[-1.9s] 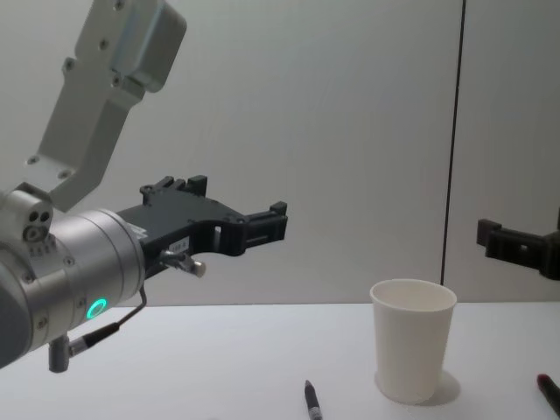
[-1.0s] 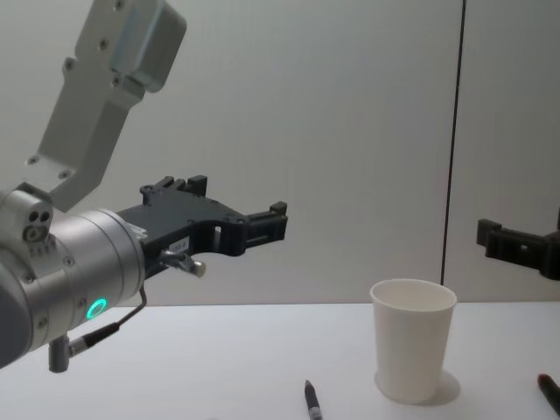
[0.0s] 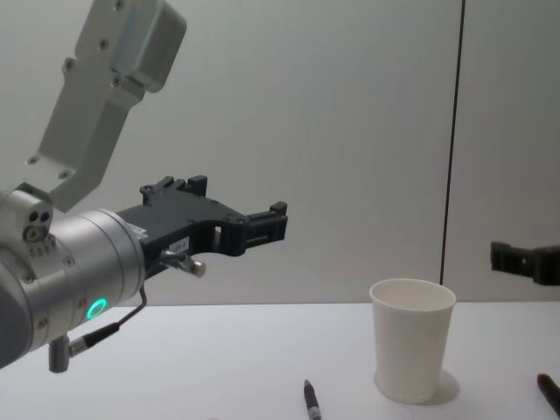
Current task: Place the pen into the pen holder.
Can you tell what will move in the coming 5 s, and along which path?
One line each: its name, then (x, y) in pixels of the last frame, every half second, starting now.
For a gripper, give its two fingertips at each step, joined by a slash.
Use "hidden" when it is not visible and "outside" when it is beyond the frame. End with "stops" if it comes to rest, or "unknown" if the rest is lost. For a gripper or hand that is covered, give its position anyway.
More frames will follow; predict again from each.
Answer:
black marker with red ends: (553, 398) (553, 398) (553, 398) (553, 398) (553, 398) (553, 398) (545, 402) (536, 380) (518, 316) (493, 237) (460, 203)
right gripper: (496, 254)/(558, 250) (500, 290)/(558, 289) (508, 326)/(558, 326) (517, 360)/(558, 360) (522, 390)/(558, 390) (537, 407)/(558, 405) (535, 404)/(550, 402) (513, 367)/(529, 363) (493, 299)/(511, 293) (470, 218)/(488, 211) (439, 184)/(456, 177)

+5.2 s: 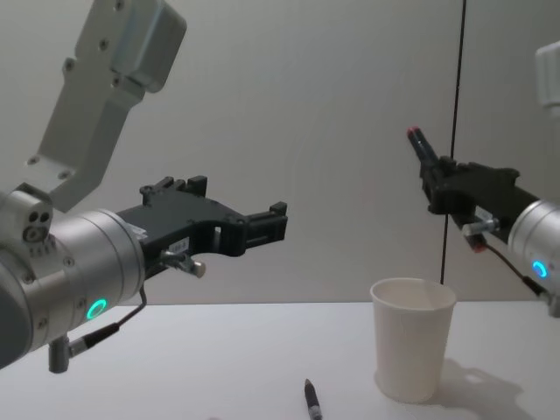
black marker with red ends: (446, 190) (417, 208) (396, 220) (412, 270) (432, 311) (433, 316) (426, 315) (419, 314) (415, 313) stops
right gripper: (426, 171)/(444, 163) (398, 190)/(415, 182) (377, 203)/(394, 195) (371, 206)/(399, 197) (365, 210)/(414, 198) (369, 202)/(429, 190) (381, 185)/(444, 177) (393, 167)/(459, 164) (432, 184)/(504, 186) (478, 226)/(548, 230) (502, 250)/(558, 254)

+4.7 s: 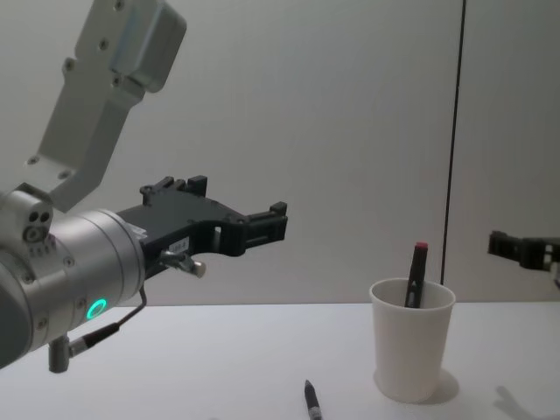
left gripper: (200, 181)/(280, 208) (199, 186)/(279, 213) (191, 222)/(270, 243) (190, 247)/(268, 265) (209, 262)/(285, 277) (235, 291)/(309, 299) (262, 315)/(335, 320) (284, 339)/(356, 343) (294, 361)/(367, 371) (301, 371)/(375, 385) (300, 379)/(372, 394)
right gripper: (493, 242)/(558, 247) (507, 255)/(558, 259) (512, 259)/(558, 263) stops

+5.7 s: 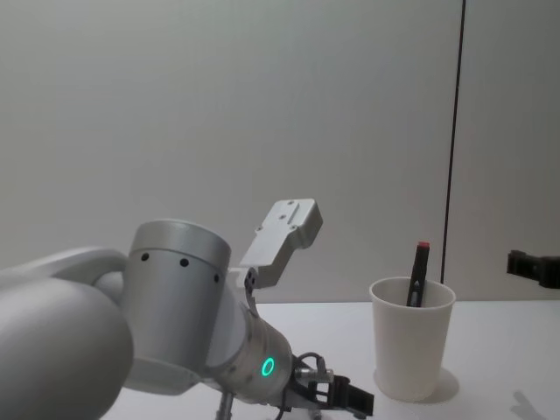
black ballpoint pen: (314, 411) hidden hidden hidden (285, 382) (269, 323) (271, 267) (279, 212) (290, 162) (302, 125) (315, 87)
left gripper: (296, 391)/(366, 408) (306, 408)/(339, 415) (311, 418)/(323, 418) (307, 409)/(318, 412) (294, 369)/(306, 374) (279, 311)/(291, 317) (277, 257)/(289, 264) (280, 201)/(293, 208) (285, 151)/(300, 161) (296, 112)/(312, 125) (307, 73)/(324, 90)
right gripper: (513, 261)/(558, 264) (513, 261)/(558, 264) (513, 261)/(558, 264) (513, 261)/(558, 264) (513, 261)/(558, 264) (513, 261)/(558, 264) (513, 261)/(558, 264) (513, 261)/(558, 264) (506, 250)/(557, 254) (490, 225)/(548, 230) (474, 199)/(540, 205)

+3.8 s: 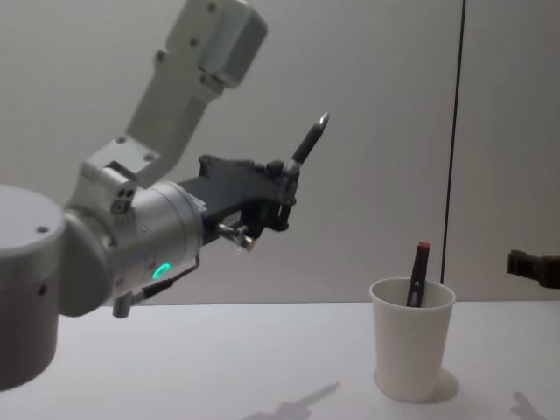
black ballpoint pen: (285, 178) (298, 140) (310, 102) (322, 64) (321, 59) stops
left gripper: (281, 167)/(296, 175) (292, 128)/(307, 139) (302, 88)/(319, 104) (313, 49)/(331, 68) (313, 44)/(331, 65) stops
right gripper: (513, 261)/(558, 264) (496, 235)/(552, 239) (480, 209)/(543, 215) (464, 184)/(535, 190) (460, 138)/(526, 152) (447, 75)/(509, 99) (413, 37)/(474, 63) (372, 23)/(433, 44) (330, 9)/(392, 25) (319, 3)/(369, 15) (327, 3)/(358, 12)

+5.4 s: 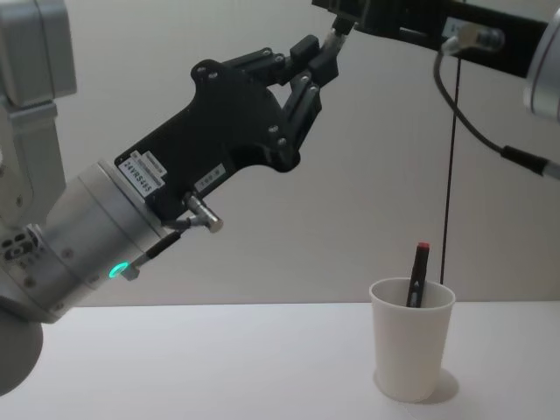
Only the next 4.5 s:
black marker with red ends: (413, 313) (413, 313) (413, 313) (413, 313) (413, 313) (413, 313) (413, 313) (420, 315) (427, 317) (431, 318)
black ballpoint pen: (325, 56) (327, 56) (329, 56) (334, 57) (341, 60) (381, 77) (422, 94) (420, 180) (419, 267) (418, 319)
left gripper: (313, 42)/(332, 64) (307, 35)/(344, 67) (301, 29)/(356, 69) (290, 24)/(365, 77) (286, 22)/(368, 81) stops
right gripper: (334, 3)/(350, 9) (334, 3)/(350, 9) (334, 3)/(350, 9) (339, 5)/(354, 10) (346, 8)/(361, 12) (385, 27)/(401, 29) (424, 46)/(440, 46) (422, 96)/(446, 94) (420, 145)/(453, 141) (419, 174)/(457, 170)

